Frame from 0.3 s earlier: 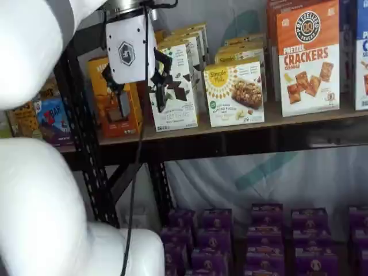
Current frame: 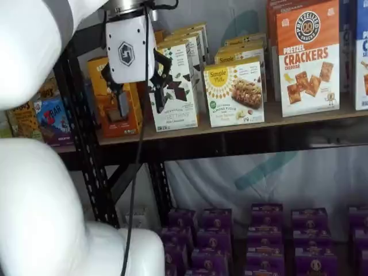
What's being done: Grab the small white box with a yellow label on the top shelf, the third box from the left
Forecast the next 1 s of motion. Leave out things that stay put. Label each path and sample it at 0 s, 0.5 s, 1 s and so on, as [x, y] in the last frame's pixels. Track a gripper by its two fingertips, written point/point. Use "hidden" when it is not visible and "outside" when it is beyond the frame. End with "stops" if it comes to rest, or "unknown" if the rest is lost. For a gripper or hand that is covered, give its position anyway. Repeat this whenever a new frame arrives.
gripper: [126, 113]/[159, 111] [145, 107]/[177, 101] [172, 93]/[204, 87]

